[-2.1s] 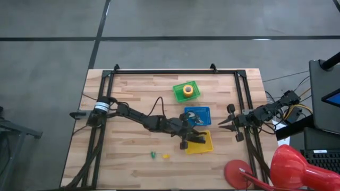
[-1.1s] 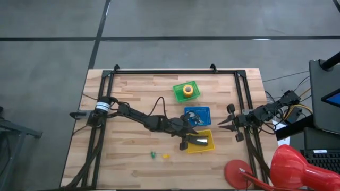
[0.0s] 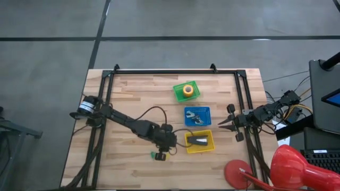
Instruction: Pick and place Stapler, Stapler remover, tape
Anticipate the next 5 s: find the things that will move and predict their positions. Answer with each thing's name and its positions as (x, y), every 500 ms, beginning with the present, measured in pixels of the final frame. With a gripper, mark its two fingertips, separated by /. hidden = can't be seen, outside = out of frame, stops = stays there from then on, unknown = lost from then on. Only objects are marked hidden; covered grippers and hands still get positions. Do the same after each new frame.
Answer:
yellow staple remover: (166, 156) (166, 156) (166, 156) (167, 156) (167, 154) (167, 152) hidden hidden (192, 143) (193, 142) (192, 149)
robot's left gripper: (172, 145)/(172, 148) (166, 150)/(166, 153) (166, 153)/(165, 160) (167, 152)/(167, 159) (168, 151)/(168, 155) (170, 150)/(169, 153) (176, 147)/(176, 150) (188, 141)/(187, 144) (194, 140)/(194, 143) (193, 141)/(193, 144) (191, 141)/(190, 145)

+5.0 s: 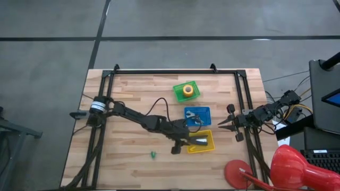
robot's left gripper: (191, 141)/(190, 145) (168, 147)/(167, 151) (156, 149)/(156, 153) (158, 150)/(158, 154) (160, 152)/(160, 156) (156, 151)/(156, 154) (150, 151)/(151, 158) (154, 151)/(156, 158) (156, 147)/(157, 155) (152, 150)/(153, 157) (150, 149)/(153, 157)

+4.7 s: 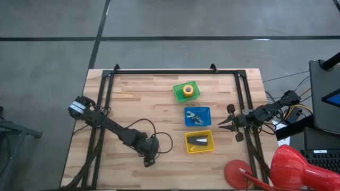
green staple remover: hidden hidden hidden hidden (186, 142) (193, 142) (193, 143) stops
robot's left gripper: (150, 151)/(153, 159) (151, 149)/(153, 155) (154, 148)/(155, 151) (169, 143)/(169, 146) (189, 140)/(189, 143) (194, 140)/(194, 143) (194, 138)/(195, 144) (192, 140)/(192, 143) (175, 134)/(175, 134) (152, 124)/(151, 125) (143, 120)/(143, 121)

